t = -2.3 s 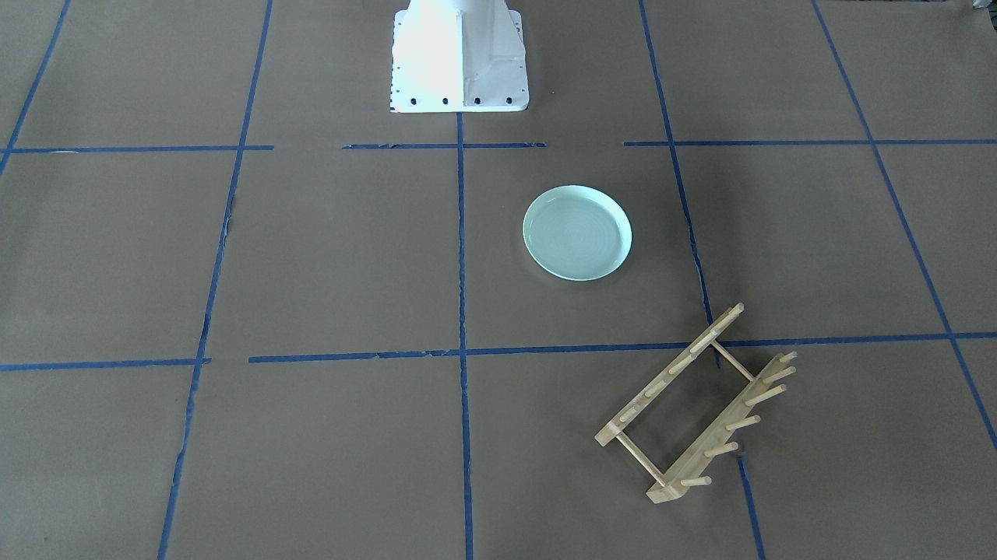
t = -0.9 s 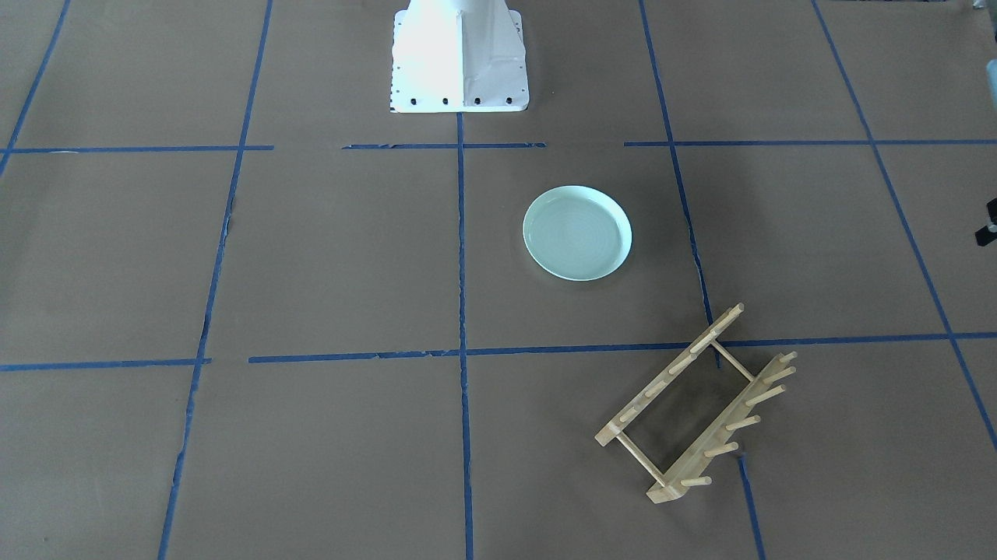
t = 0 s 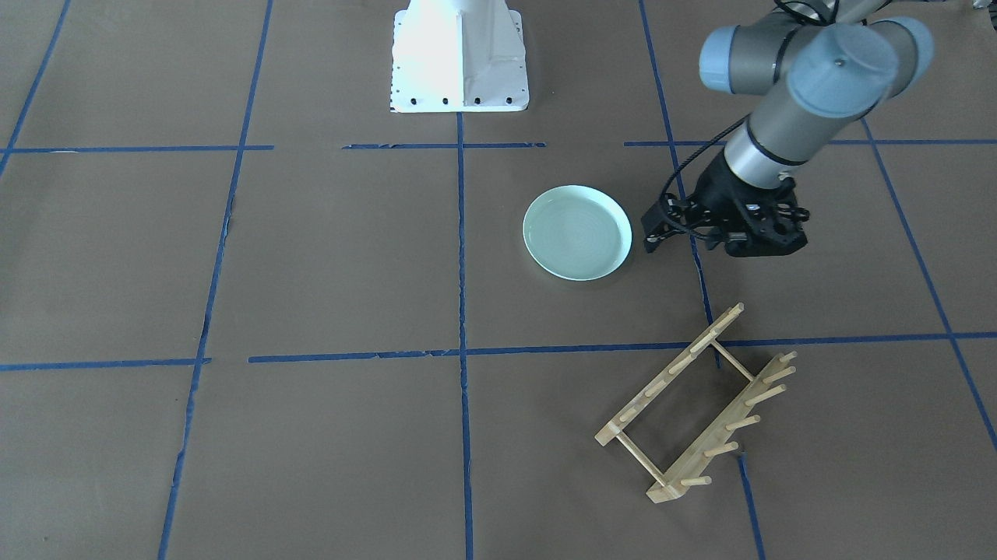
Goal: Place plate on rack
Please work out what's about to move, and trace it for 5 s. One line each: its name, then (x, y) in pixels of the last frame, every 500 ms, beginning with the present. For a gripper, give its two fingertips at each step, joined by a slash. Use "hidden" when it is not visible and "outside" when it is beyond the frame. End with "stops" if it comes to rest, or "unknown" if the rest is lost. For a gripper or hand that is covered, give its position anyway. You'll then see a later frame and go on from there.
pale green plate: (576, 233) (576, 233) (576, 233) (576, 233) (574, 232) (568, 230) (549, 237) (527, 244) (587, 289) (648, 334) (690, 367)
robot's left gripper: (711, 248)/(655, 249) (595, 242)/(544, 260) (558, 244)/(511, 265) (549, 250)/(519, 263) (535, 253)/(528, 256) (524, 246)/(522, 247) (494, 230)/(492, 230) (490, 225)/(489, 224) (554, 239)/(553, 239) (668, 312)/(668, 312) (760, 380)/(760, 380)

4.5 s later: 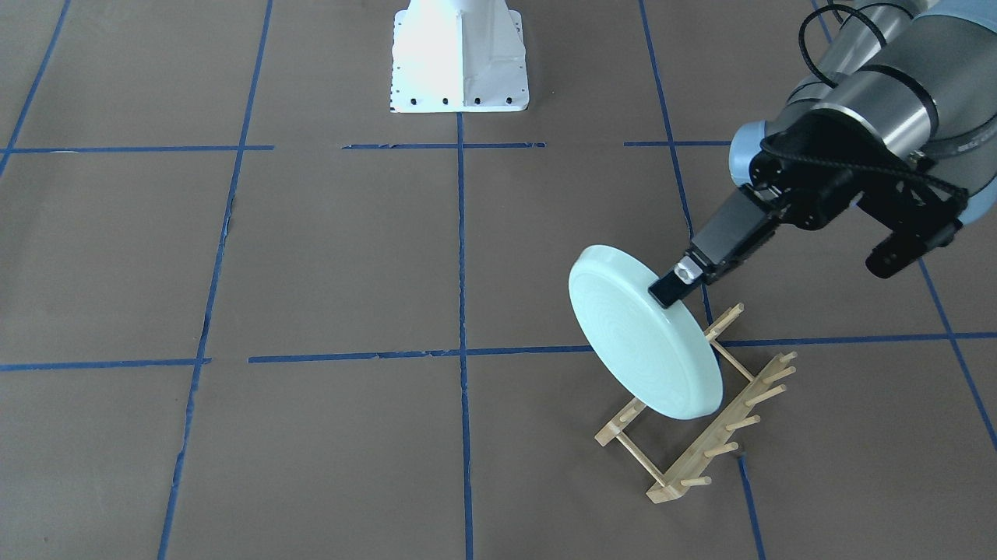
pale green plate: (645, 331) (687, 364) (728, 397) (737, 413) (722, 418) (706, 423) (696, 426) (690, 428) stops
robot's left gripper: (656, 303)/(656, 303) (758, 379)/(758, 379) (764, 396)/(765, 396) (764, 416)/(764, 416) (747, 422)/(748, 422) (726, 426)/(726, 426) (697, 426)/(697, 426) (695, 427)/(695, 428) (701, 417)/(697, 424) (744, 357)/(707, 365) (872, 310)/(813, 310)

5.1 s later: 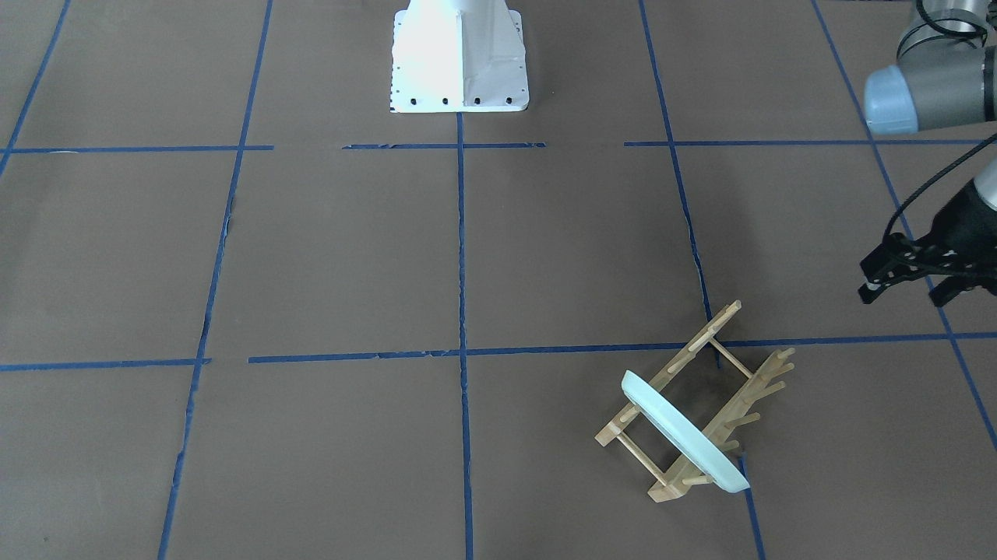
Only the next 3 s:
robot's left gripper: (929, 303)/(863, 300) outside outside outside outside stops

